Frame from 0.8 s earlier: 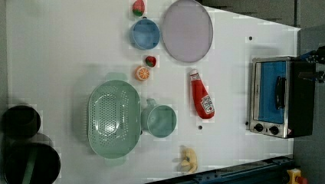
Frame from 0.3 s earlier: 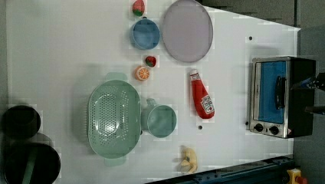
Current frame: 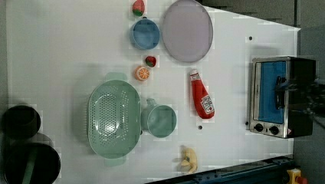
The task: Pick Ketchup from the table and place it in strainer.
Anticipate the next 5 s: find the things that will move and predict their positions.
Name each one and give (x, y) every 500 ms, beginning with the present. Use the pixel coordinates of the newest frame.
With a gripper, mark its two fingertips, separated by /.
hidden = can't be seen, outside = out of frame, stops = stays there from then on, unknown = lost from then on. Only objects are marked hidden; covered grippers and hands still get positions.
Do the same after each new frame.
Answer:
red ketchup bottle: (202, 96) (202, 96) (202, 96) (202, 96) (202, 94) (205, 92) (236, 91) (226, 96) (189, 105) (152, 112) (123, 116)
robot gripper: (276, 88)/(291, 104) (241, 96)/(251, 102) (213, 101)/(220, 101) (201, 104)/(208, 104) (196, 105)/(203, 104) (199, 103)/(205, 103) (228, 103)/(235, 105) (217, 111)/(224, 113) (179, 122)/(187, 123) (141, 126)/(149, 126) (115, 130)/(126, 129)

